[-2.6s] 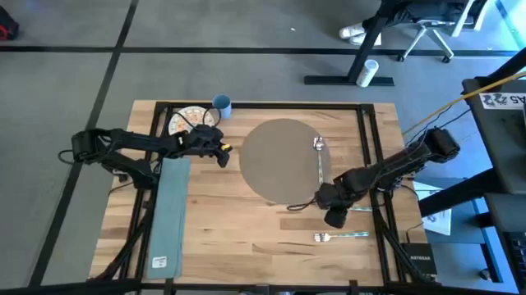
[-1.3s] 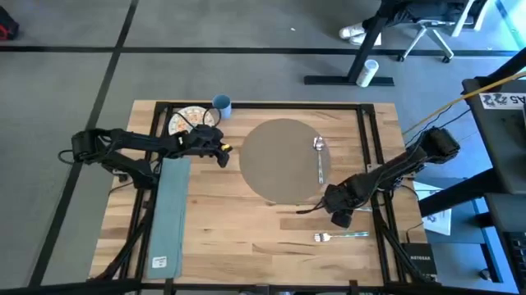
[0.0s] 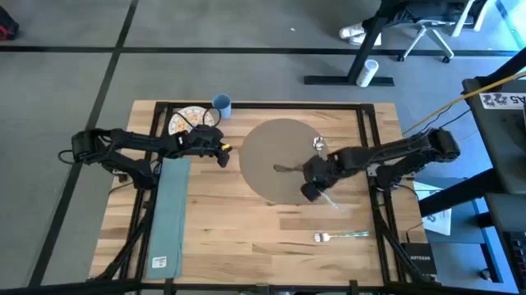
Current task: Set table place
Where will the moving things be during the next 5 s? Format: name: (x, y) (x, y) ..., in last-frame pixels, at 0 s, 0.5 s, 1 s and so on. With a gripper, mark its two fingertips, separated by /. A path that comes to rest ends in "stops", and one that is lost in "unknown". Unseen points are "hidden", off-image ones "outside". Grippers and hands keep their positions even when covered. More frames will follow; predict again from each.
knife with teal patterned handle: (320, 191) (307, 168) (303, 168) (303, 168) (303, 168) (304, 168) (304, 167) (305, 164) (309, 163) stops
right gripper: (313, 187)/(316, 184) (304, 165)/(307, 164) (301, 163)/(305, 162) (301, 163)/(305, 162) (301, 163)/(305, 162) (301, 163)/(305, 162) (301, 162)/(305, 161) (301, 160)/(306, 158) (302, 157)/(311, 154) (301, 154)/(310, 151) (300, 151)/(310, 148)

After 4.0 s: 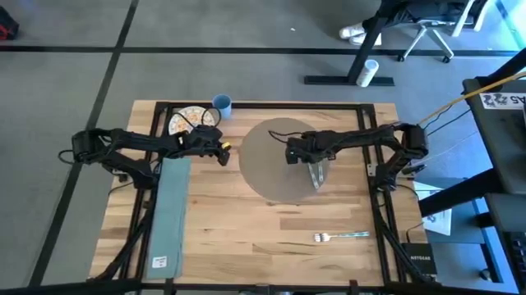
right gripper: (302, 157)/(311, 154) (301, 154)/(310, 151) (300, 151)/(310, 148) (301, 153)/(311, 149) (304, 161)/(314, 157) (306, 164)/(315, 159) (305, 164)/(314, 160) (303, 164)/(313, 160) (300, 158)/(310, 154) (296, 149)/(305, 145) (289, 151)/(294, 144)

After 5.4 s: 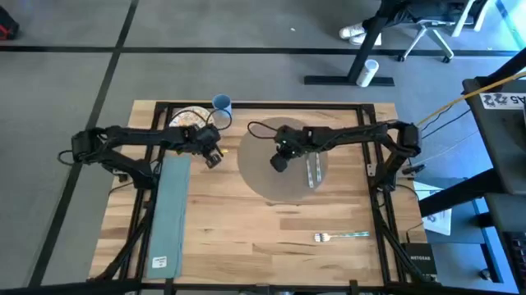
white plate with colorful pattern: (192, 125) (192, 125) (192, 125) (192, 125) (192, 125) (192, 128) (194, 135) (202, 143) (211, 143) stops
left gripper: (228, 152)/(222, 142) (225, 150)/(215, 135) (222, 150)/(210, 131) (220, 153)/(209, 134) (218, 156)/(207, 136) (216, 161)/(205, 141) (220, 164)/(211, 144) (229, 164)/(219, 145) (234, 163)/(224, 144) (233, 168)/(223, 148) (235, 172)/(225, 152)

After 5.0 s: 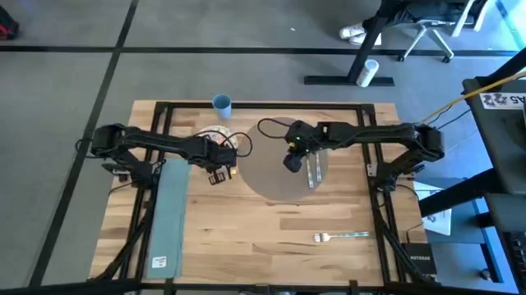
white plate with colorful pattern: (215, 144) (215, 144) (215, 144) (215, 143) (217, 145) (223, 147) (236, 149) (248, 151) (252, 152) (256, 153) (260, 154)
left gripper: (235, 172)/(225, 152) (236, 181)/(225, 160) (235, 180)/(225, 159) (235, 180)/(224, 160) (238, 184)/(228, 163) (244, 187)/(234, 165) (256, 184)/(247, 161) (267, 181)/(259, 157) (270, 180)/(262, 157) (273, 180)/(264, 156) (275, 180)/(266, 156)
right gripper: (289, 147)/(290, 143) (289, 149)/(290, 146) (289, 150)/(290, 147) (289, 150)/(290, 147) (289, 150)/(290, 147) (289, 151)/(290, 148) (289, 153)/(290, 150) (288, 156)/(289, 152) (291, 157)/(292, 154) (293, 159)/(294, 156) (296, 161)/(297, 158)

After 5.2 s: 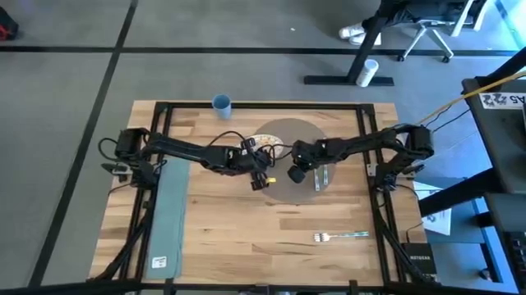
white plate with colorful pattern: (261, 154) (261, 155) (261, 155) (261, 155) (261, 156) (262, 157) (263, 158) (265, 162) (265, 163) (264, 166) (262, 171)
spoon with teal patterned handle: (325, 161) (322, 161) (322, 161) (322, 161) (323, 161) (324, 162) (324, 162) (324, 162) (324, 162) (322, 159) (318, 152)
left gripper: (275, 180)/(267, 157) (278, 181)/(270, 158) (278, 181)/(270, 158) (278, 181)/(270, 158) (277, 182)/(269, 159) (277, 183)/(270, 162) (276, 182)/(271, 166) (274, 172)/(271, 166) (270, 165)/(268, 161) stops

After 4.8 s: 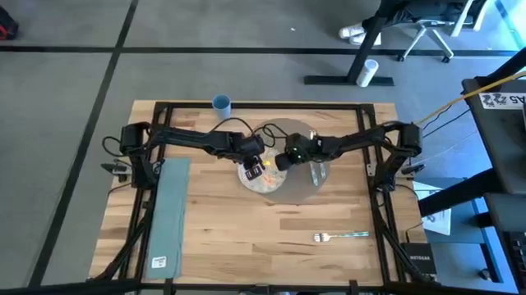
knife with teal patterned handle: (311, 161) (311, 157) (313, 155) (315, 154) (317, 153) (319, 152) stops
white plate with colorful pattern: (262, 170) (263, 172) (267, 166) (270, 163) (273, 162) (275, 160) (278, 159) (284, 157) (289, 154) stops
round gray placemat: (285, 161) (285, 161) (287, 158) (289, 156) (292, 155) (294, 154) stops
spoon with teal patterned handle: (318, 154) (317, 150) (320, 148) (322, 146) (324, 146) (327, 145) stops
left gripper: (270, 164)/(268, 161) (270, 163)/(269, 160) (271, 166)/(269, 163) (270, 165)/(269, 163) (269, 161)/(267, 159) (267, 156)/(266, 154) stops
right gripper: (298, 160)/(298, 157) (298, 157)/(298, 154) (300, 152)/(301, 148) (302, 148)/(303, 145) (304, 147)/(304, 144) (305, 146)/(306, 143) (307, 146)/(307, 142) (309, 145)/(310, 142) (311, 145)/(312, 142) (312, 148)/(313, 144) (311, 152)/(312, 148)

